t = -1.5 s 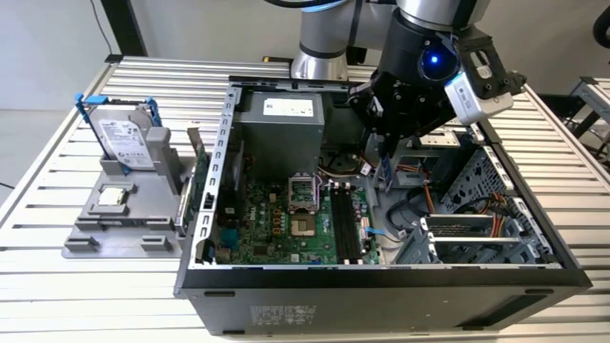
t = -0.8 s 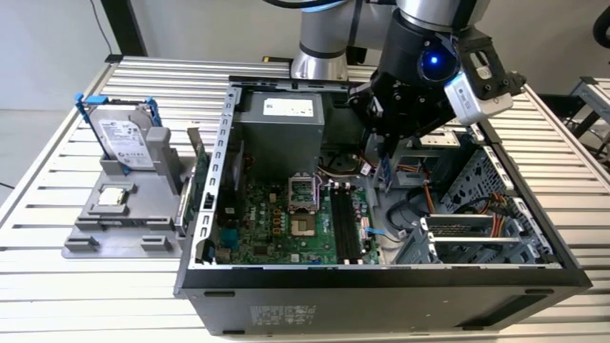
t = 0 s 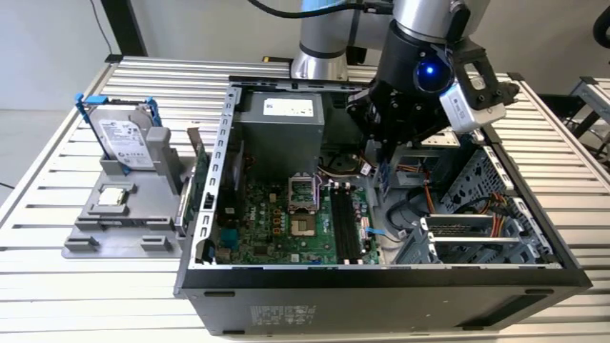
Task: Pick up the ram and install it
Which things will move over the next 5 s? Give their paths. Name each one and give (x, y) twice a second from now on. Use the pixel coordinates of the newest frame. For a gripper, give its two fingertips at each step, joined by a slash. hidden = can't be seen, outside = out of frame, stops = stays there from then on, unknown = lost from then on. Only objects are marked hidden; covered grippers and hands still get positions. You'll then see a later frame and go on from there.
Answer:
blue RAM stick: (383, 170) (381, 175) (378, 181) (377, 185) (375, 188) (373, 192) (371, 196) (369, 200) (368, 203) (367, 207) (365, 210)
gripper: (382, 159)/(382, 159) (381, 163)/(381, 163) (379, 167)/(379, 167) (377, 172)/(377, 172) (373, 176)/(373, 176) (371, 180)/(371, 180) (369, 185)/(369, 185) (368, 189)/(368, 189) (367, 193)/(367, 193) (366, 196)/(366, 196) (365, 200)/(365, 200)

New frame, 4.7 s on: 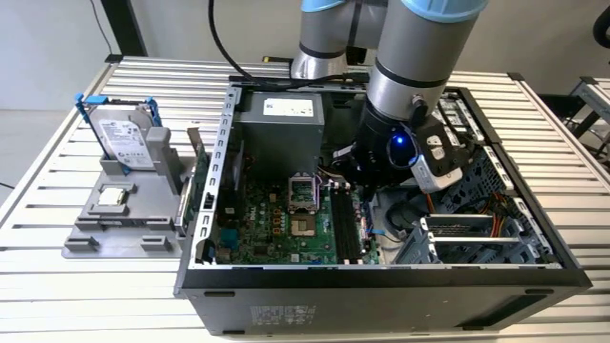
blue RAM stick: (366, 209) (365, 211) (364, 214) (363, 216) (361, 219) (361, 221) (360, 223) stops
gripper: (365, 198)/(365, 198) (364, 202)/(364, 202) (364, 204)/(364, 204) (362, 206)/(362, 206) (360, 208)/(360, 208) (359, 216)/(359, 216) stops

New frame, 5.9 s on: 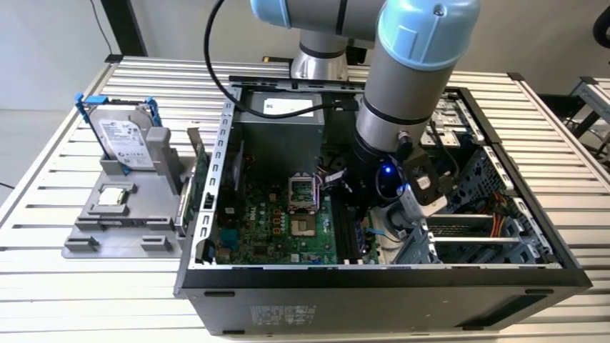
gripper: (357, 216)/(357, 216) (357, 217)/(357, 217) (357, 217)/(357, 217) (356, 219)/(356, 219) (356, 219)/(356, 219) (356, 220)/(356, 220) (356, 220)/(356, 220) (354, 221)/(354, 221) (353, 223)/(353, 223) (353, 224)/(353, 224) (380, 220)/(329, 219)

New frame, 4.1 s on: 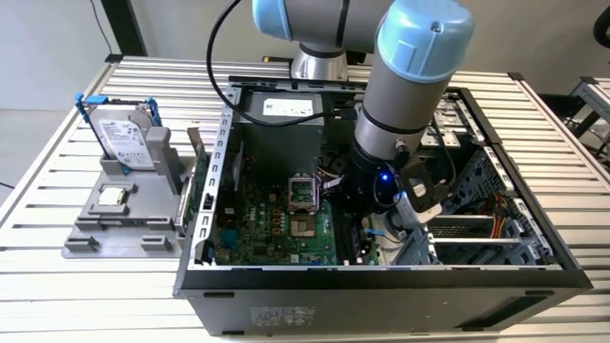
gripper: (353, 223)/(353, 223) (353, 224)/(353, 224) (380, 220)/(329, 219) (383, 214)/(330, 213) (387, 206)/(332, 205) (387, 205)/(332, 204) (358, 210)/(358, 210) stops

